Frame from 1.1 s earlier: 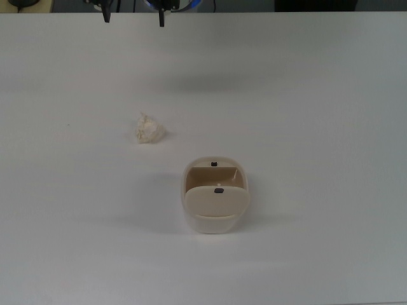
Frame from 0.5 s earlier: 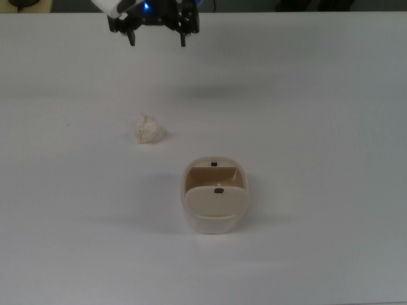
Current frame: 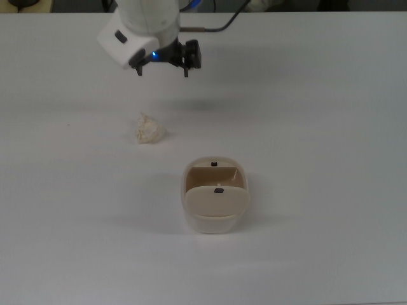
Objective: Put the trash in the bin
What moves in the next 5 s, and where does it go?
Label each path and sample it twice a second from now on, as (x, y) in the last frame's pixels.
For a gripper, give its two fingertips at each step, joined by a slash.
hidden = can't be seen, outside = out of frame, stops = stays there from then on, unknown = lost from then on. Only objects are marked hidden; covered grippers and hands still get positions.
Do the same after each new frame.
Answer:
crumpled white tissue: (149, 130) (149, 130) (151, 133) (141, 143) (142, 147) (160, 146) (190, 168) hidden hidden hidden hidden
gripper: (144, 73)/(186, 74) (157, 103)/(195, 107) (153, 131)/(177, 135) (155, 139)/(158, 140) (155, 139)/(156, 139) (174, 130)/(174, 130) (223, 161)/(223, 161) (218, 165)/(244, 164) (170, 92)/(218, 94) (128, 14)/(179, 23) (119, 11)/(168, 21)

